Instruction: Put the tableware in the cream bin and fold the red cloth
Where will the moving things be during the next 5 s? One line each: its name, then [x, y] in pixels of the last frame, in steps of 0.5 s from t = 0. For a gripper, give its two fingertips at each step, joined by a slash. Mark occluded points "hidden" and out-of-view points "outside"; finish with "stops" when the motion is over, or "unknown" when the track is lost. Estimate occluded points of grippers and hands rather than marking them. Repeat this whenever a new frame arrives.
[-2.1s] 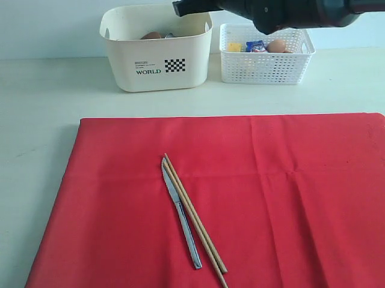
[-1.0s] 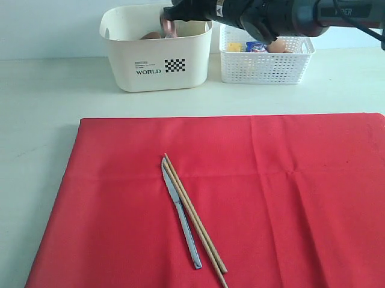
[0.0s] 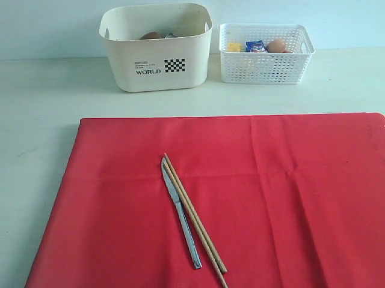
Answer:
wooden chopstick: [196, 212] [196, 212] [196, 212] [196, 212] [196, 212] [195, 213] [195, 213] [194, 213] [196, 212] [201, 209] [214, 113]
wooden chopstick: [196, 226] [196, 226] [196, 226] [196, 226] [196, 226] [195, 226] [194, 226] [194, 226] [197, 225] [202, 216] [215, 119]
robot's right gripper: outside [251, 17]/[252, 17] [233, 110]/[233, 109] [194, 167]/[194, 167] [180, 220]/[194, 207] [186, 212]/[201, 197] [187, 206]/[202, 191] [182, 214]/[197, 200] [183, 213]/[198, 199] [188, 208]/[194, 202] [196, 110]/[203, 104]

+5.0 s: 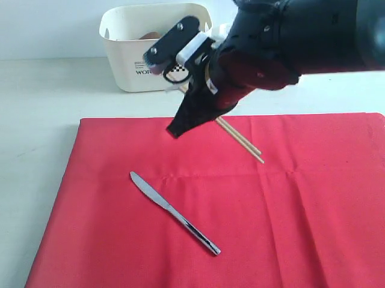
wooden chopstick: [214, 113] [204, 21] [195, 2] [194, 14] [197, 26] [204, 28] stops
wooden chopstick: [215, 119] [206, 26] [196, 6] [194, 17] [196, 29] [199, 31] hidden hidden hidden hidden hidden
robot's right gripper: [196, 110]/[203, 104] outside outside outside outside outside outside outside [244, 12]/[244, 12] [175, 121]/[175, 120] [159, 198]/[159, 198]

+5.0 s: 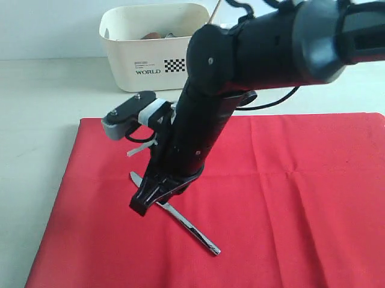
silver table knife: [173, 212] [173, 212] [173, 212] [176, 210] [179, 208] [177, 207] [178, 206] [179, 204] [181, 203] [178, 161] [188, 72]
robot's right gripper: [159, 198]/[159, 198] [160, 212]/[164, 209] [163, 208]/[177, 191] [165, 215]/[179, 198] [171, 208]/[177, 201] [159, 186]/[164, 180] [167, 198]/[172, 193] [171, 214]/[183, 199] [179, 206]/[183, 201] [176, 170]/[180, 164] [186, 74]/[190, 69]

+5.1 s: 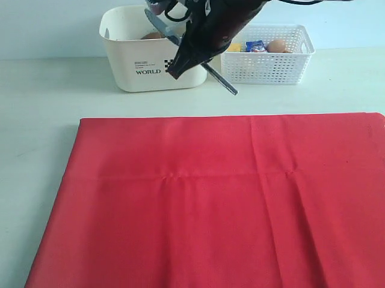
silver table knife: [190, 52] [184, 11] [185, 13] [185, 14] [185, 17] hidden hidden hidden hidden hidden hidden
robot's right gripper: [190, 59]/[194, 54] outside outside outside [168, 9]/outside outside outside outside outside outside outside

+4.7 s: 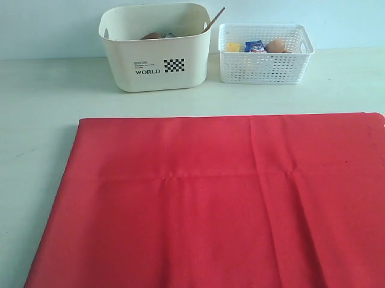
red cloth: [220, 204] [220, 204] [220, 204] [220, 204] [220, 204] [220, 204] [219, 204] [214, 203] [190, 200] [165, 197] [189, 191]
robot's left gripper: outside outside outside outside [1, 159]/[35, 152] [58, 178]/[97, 178] [79, 182]/[111, 183] [89, 182]/[92, 182] [17, 170]/[20, 170] [21, 138]/[24, 139] [174, 91]/[177, 92]
robot's right gripper: outside [383, 144]/[384, 144] [380, 153]/[381, 153] [378, 154]/[379, 154] [379, 153]/[379, 153] [379, 153]/[379, 153] [379, 153]/[379, 153] [379, 153]/[379, 153] [375, 157]/[375, 157] [319, 177]/[319, 177] [299, 190]/[299, 189]

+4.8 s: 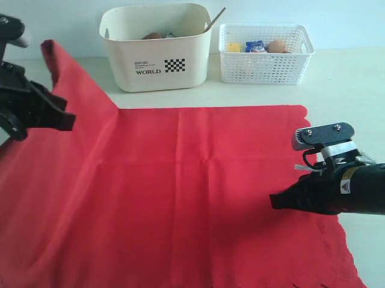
red cloth: [168, 192] [214, 189] [253, 190] [256, 201] [257, 203] [257, 203] [257, 203] [257, 203] [254, 200] stops
robot's left gripper: [79, 110]/[81, 111] [268, 95]/[271, 96] [320, 101]/[325, 102] [287, 83]/[349, 104] [203, 95]/[204, 96] [220, 155]/[221, 155] [218, 133]/[219, 134] [233, 174]/[234, 175] [208, 101]/[209, 102] [214, 132]/[214, 132] [213, 146]/[214, 147]
robot's right gripper: [294, 195]/[294, 195] [339, 115]/[339, 115] outside [381, 71]/[382, 70] [342, 118]/[342, 118] [263, 161]/[263, 161] [262, 163]/[262, 163] [245, 143]/[245, 143] [257, 149]/[257, 149] [242, 163]/[242, 162] [256, 198]/[256, 198]

